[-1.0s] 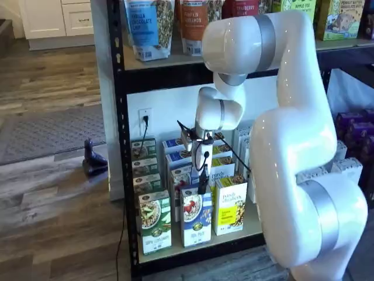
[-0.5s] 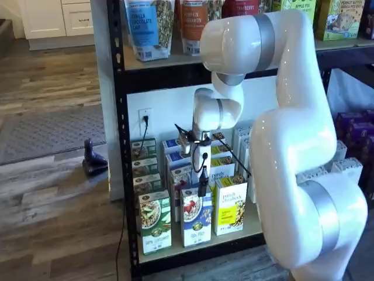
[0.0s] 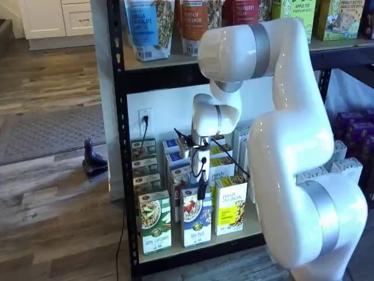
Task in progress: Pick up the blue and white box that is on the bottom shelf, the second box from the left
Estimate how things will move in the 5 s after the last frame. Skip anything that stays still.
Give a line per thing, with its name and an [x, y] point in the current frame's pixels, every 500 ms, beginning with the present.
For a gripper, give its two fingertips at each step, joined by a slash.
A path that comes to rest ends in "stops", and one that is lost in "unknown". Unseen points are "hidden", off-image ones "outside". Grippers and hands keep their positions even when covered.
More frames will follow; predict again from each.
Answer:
robot gripper: [200, 199]/[196, 184] [200, 198]/[196, 183] [201, 199]/[196, 184] [202, 201]/[197, 186] [201, 205]/[196, 190] [199, 210]/[195, 196] [199, 212]/[195, 201] [198, 212]/[196, 204] stops

